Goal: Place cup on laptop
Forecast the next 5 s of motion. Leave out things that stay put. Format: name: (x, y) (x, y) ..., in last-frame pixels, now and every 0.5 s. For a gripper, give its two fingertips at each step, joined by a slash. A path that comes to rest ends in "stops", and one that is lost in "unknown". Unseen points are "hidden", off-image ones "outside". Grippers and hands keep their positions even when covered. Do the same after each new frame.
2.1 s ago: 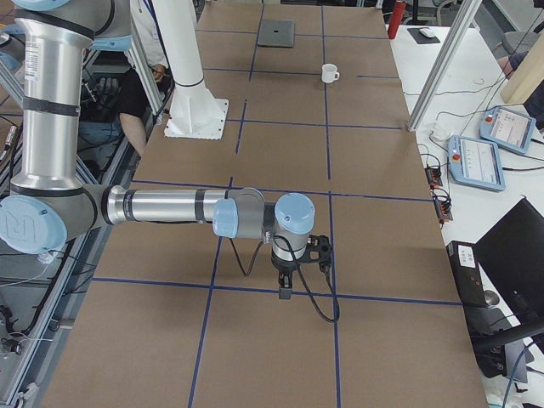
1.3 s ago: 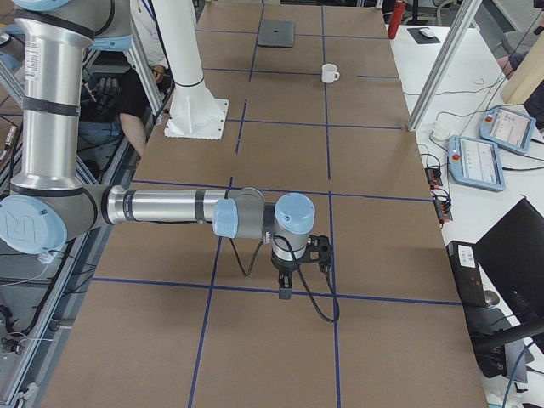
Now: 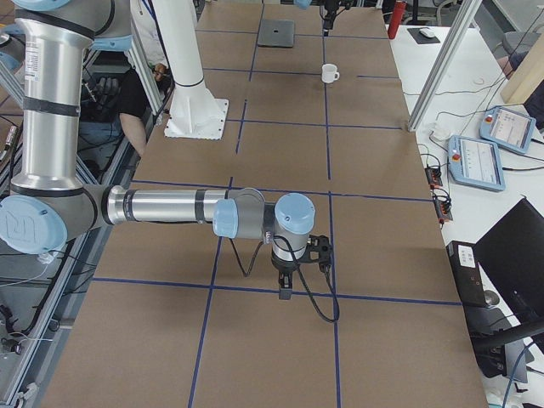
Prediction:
white mug: (330, 73) (330, 73) (330, 73) (330, 73) (329, 73) (330, 68) (324, 55) (307, 34) (289, 20) (284, 21) (279, 22)
right gripper: (326, 37)/(326, 32) (330, 52)/(330, 47) (334, 67)/(334, 63) (337, 80)/(337, 75) (336, 81)/(336, 78) (338, 74)/(338, 72) (332, 61)/(332, 60) (315, 40)/(315, 39) (297, 26)/(297, 25) (292, 27)/(292, 25) (287, 27)/(287, 25)

